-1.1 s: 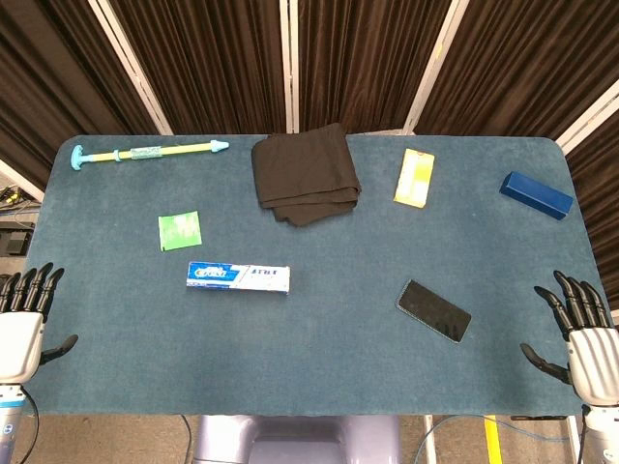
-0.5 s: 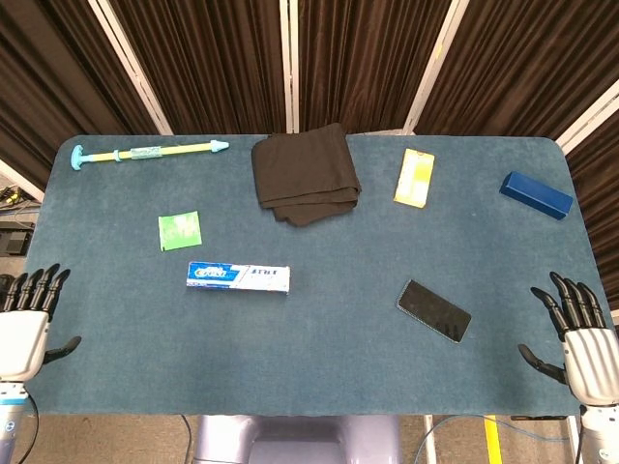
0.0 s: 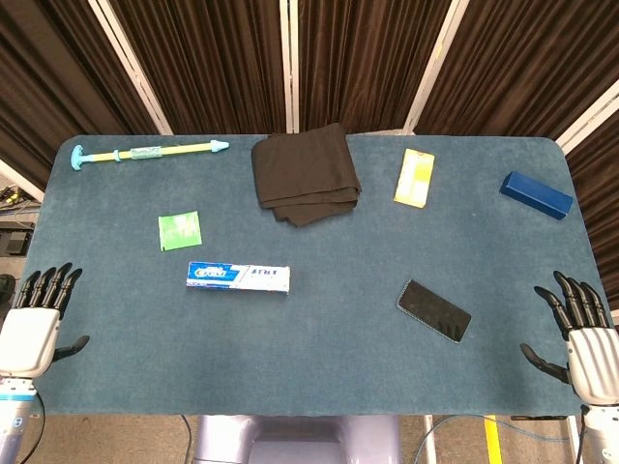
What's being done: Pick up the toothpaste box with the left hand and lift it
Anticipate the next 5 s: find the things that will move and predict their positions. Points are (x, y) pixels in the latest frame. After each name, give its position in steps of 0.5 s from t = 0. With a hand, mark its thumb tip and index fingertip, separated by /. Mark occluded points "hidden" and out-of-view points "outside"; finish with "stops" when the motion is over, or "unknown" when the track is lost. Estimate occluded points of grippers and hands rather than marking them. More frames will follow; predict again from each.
blue and white toothpaste box: (238, 277) (238, 277) (238, 277) (238, 277) (238, 279) (236, 279) (224, 261) (207, 235) (198, 211) (196, 196) (197, 192)
left robot hand: (89, 336)/(81, 269) (128, 313)/(135, 253) (178, 295)/(194, 242) (204, 295)/(221, 251) (214, 298)/(228, 258) (212, 293)/(226, 255) (200, 277)/(215, 237) (167, 252)/(205, 211) (127, 230)/(209, 195) (129, 214)/(217, 188) (129, 207)/(221, 186)
right robot hand: (521, 344)/(535, 287) (524, 343)/(538, 287) (532, 341)/(548, 285) (537, 338)/(556, 282) (542, 336)/(562, 280) (542, 336)/(562, 280) (542, 336)/(562, 281) (542, 336)/(564, 281) stops

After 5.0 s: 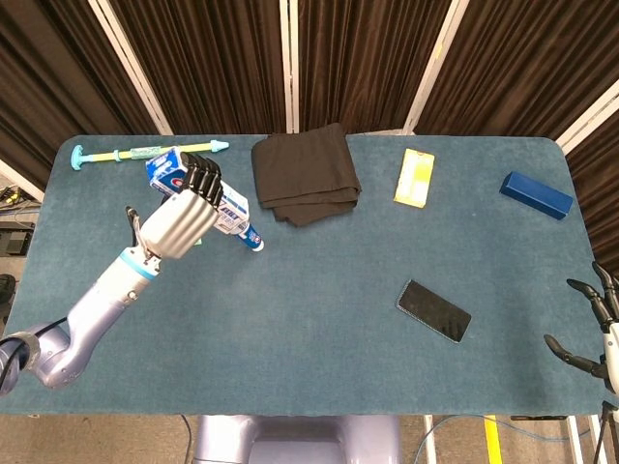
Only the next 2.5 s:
blue and white toothpaste box: (197, 191) (168, 160) (170, 217) (200, 277) (216, 291) (218, 289)
toothpaste tube: (235, 219) (242, 214) (196, 223) (189, 235) stops
left robot hand: (129, 207)/(221, 186) (86, 188)/(188, 158) (93, 241)/(178, 200) (166, 293)/(193, 246) (185, 301)/(203, 249) (177, 303)/(194, 241)

